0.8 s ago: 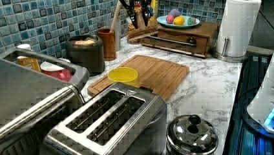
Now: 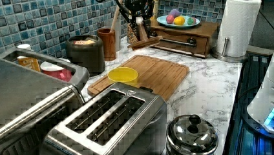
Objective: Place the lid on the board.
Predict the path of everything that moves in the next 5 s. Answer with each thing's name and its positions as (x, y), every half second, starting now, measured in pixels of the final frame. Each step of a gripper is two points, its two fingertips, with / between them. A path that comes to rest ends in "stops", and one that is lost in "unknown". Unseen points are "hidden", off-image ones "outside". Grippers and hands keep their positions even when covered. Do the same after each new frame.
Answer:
round wooden lid with handle: (145, 41) (156, 45) (171, 44) (163, 44) (158, 47) (158, 57) (157, 59) stops
black robot gripper: (139, 39)/(149, 37) (151, 44)/(160, 42) (166, 42)/(175, 40) (158, 42)/(167, 41) (153, 45)/(162, 44) (153, 54)/(162, 53) (146, 51)/(164, 50) (143, 49)/(164, 48) stops

